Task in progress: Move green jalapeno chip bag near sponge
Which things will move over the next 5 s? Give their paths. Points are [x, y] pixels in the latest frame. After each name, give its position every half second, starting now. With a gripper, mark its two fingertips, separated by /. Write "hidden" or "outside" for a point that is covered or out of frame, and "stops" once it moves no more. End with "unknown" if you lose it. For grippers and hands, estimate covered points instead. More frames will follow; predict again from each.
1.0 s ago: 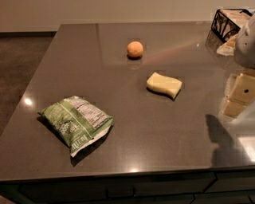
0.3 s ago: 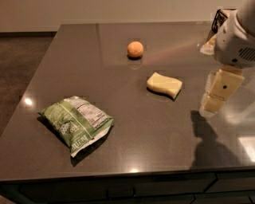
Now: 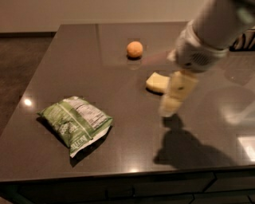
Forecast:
green jalapeno chip bag: [76, 124] [76, 124] [76, 124] [76, 124] [77, 119] [78, 112] [89, 101] [105, 87] [122, 73] [130, 73] [138, 73]
yellow sponge: [164, 86] [164, 86] [164, 86] [164, 86] [164, 86] [164, 86] [164, 86] [164, 86] [164, 86] [167, 86] [170, 86]
robot gripper: [165, 114]/[169, 57] [128, 119]/[139, 67] [92, 128]/[106, 78] [78, 136]/[90, 90] [76, 135]/[85, 102] [80, 128]/[85, 114] [91, 116]/[94, 108] [106, 100]/[109, 94] [122, 84]/[124, 79] [126, 87]/[134, 72] [130, 89]/[143, 65]

